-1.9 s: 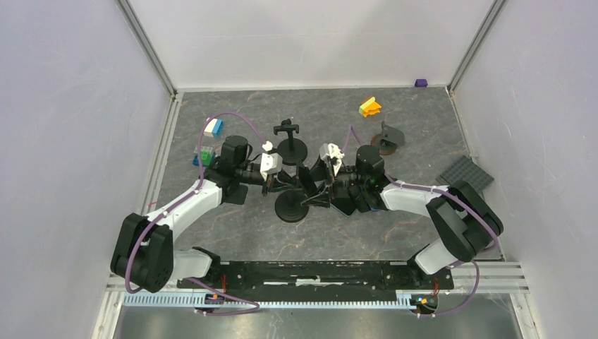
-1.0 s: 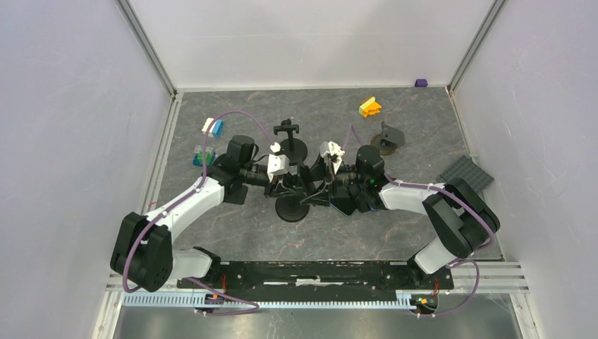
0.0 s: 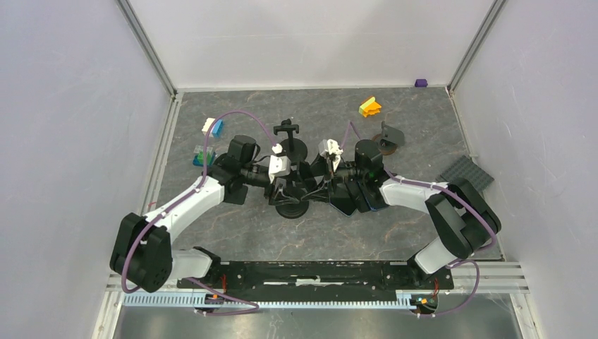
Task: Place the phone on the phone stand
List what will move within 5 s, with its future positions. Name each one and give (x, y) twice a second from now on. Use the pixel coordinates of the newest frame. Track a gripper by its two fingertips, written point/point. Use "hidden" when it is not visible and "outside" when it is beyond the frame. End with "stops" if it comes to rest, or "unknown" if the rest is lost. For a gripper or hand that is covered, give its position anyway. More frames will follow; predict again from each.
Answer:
black phone: (306, 177) (306, 175) (305, 172) (304, 171) (301, 169) (300, 167) (299, 164) (297, 160) stops
black round-base phone stand: (292, 194) (292, 192) (291, 190) (290, 189) (288, 188) (287, 185) (285, 182) (282, 178) stops
left gripper: (298, 200)/(299, 184) (293, 197)/(295, 184) (289, 194)/(290, 179) (297, 192)/(294, 177) (297, 190)/(291, 175) (298, 187)/(288, 174) (298, 185)/(284, 172) (294, 180)/(279, 169) stops
right gripper: (303, 198)/(304, 169) (303, 196)/(304, 168) (301, 193)/(303, 165) (300, 192)/(301, 164) (299, 190)/(298, 163) (298, 187)/(298, 160) (298, 184)/(298, 157) stops

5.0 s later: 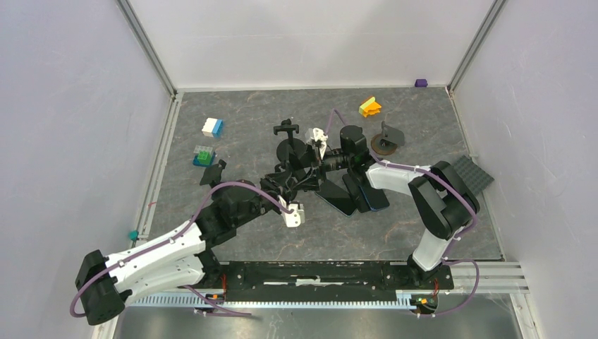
left gripper: (294, 178)/(280, 169) (295, 181)/(281, 172) (294, 191)/(281, 181) (289, 173)/(275, 162) (289, 165)/(284, 153) (288, 166)/(286, 156) (289, 167)/(289, 158) stops
right gripper: (297, 183)/(297, 154) (296, 180)/(298, 152) (293, 175)/(300, 147) (295, 175)/(303, 146) (298, 173)/(307, 146) (299, 174)/(307, 146) (298, 174)/(307, 147) (298, 176)/(307, 151) (296, 175)/(306, 150) stops

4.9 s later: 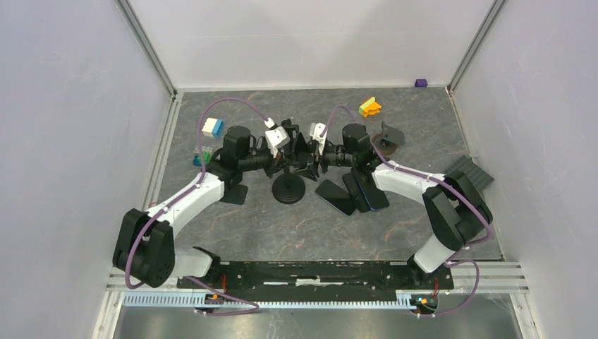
black phone: (302, 151) (303, 151) (307, 153) (312, 154) stops
right gripper: (295, 172)/(305, 146) (295, 171)/(305, 145) (303, 176)/(310, 147) (309, 179)/(313, 151) (310, 173)/(314, 146) (315, 188)/(315, 159) (311, 188)/(313, 157) (313, 185)/(313, 153) stops

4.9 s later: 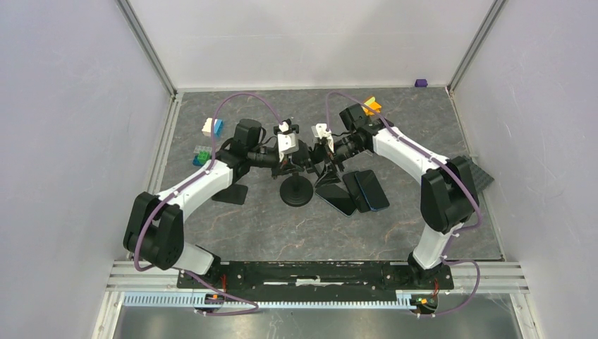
black phone: (315, 156) (314, 155) (313, 155) (313, 155) (314, 156) (316, 157) (319, 168) (323, 170) (328, 170) (332, 170) (332, 162)
black round-base phone stand: (297, 180) (297, 180) (297, 180) (297, 180) (297, 180) (298, 179) (299, 182) (301, 186) (300, 191) (299, 196) (299, 198)
left gripper: (302, 169)/(302, 160) (301, 170)/(303, 160) (300, 170)/(303, 162) (300, 171)/(303, 162) (300, 171)/(305, 163) (301, 171)/(306, 164) (301, 178)/(309, 172) (301, 179)/(311, 174) (294, 187)/(304, 180) (286, 195)/(296, 186) (291, 202)/(296, 188)
right gripper: (316, 184)/(313, 152) (314, 182)/(312, 150) (317, 182)/(310, 151) (317, 182)/(310, 151) (319, 182)/(311, 152) (322, 182)/(312, 154) (325, 190)/(316, 164) (330, 194)/(318, 167) (333, 192)/(323, 167) (335, 191)/(328, 166) (327, 181)/(329, 156)

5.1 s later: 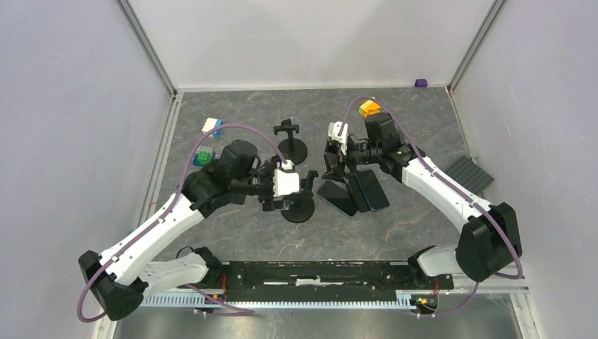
left gripper: (293, 204)/(297, 188) (303, 197)/(307, 183) (307, 194)/(312, 179) (307, 193)/(312, 178) (307, 193)/(312, 178) (307, 193)/(312, 178) (306, 193)/(311, 178) (304, 193)/(310, 178) (302, 193)/(309, 178) stops

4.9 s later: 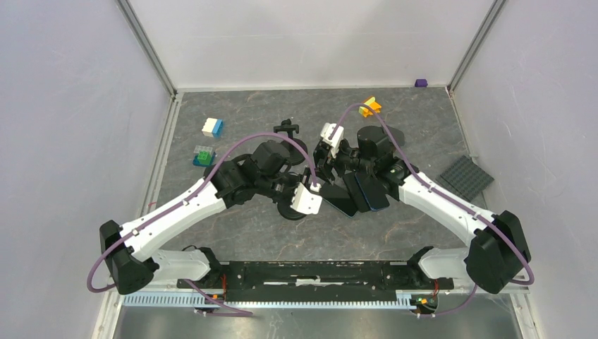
black phone: (321, 158) (322, 157) (323, 156) (327, 158) (329, 159) (332, 155) (338, 155) (344, 169) stops
left gripper: (298, 195)/(306, 181) (298, 195)/(306, 181) (298, 195)/(306, 181) (301, 194)/(309, 179) (301, 195)/(310, 179) (298, 197)/(308, 179) (296, 200)/(302, 182) (291, 195)/(306, 180) (310, 177)/(326, 166) (318, 170)/(333, 161) (322, 167)/(336, 159)
right gripper: (326, 181)/(320, 152) (326, 180)/(320, 151) (326, 179)/(322, 150) (329, 181)/(325, 152) (330, 181)/(327, 153) (334, 174)/(330, 148) (341, 172)/(335, 148) (349, 187)/(341, 162) (344, 189)/(341, 164) stops

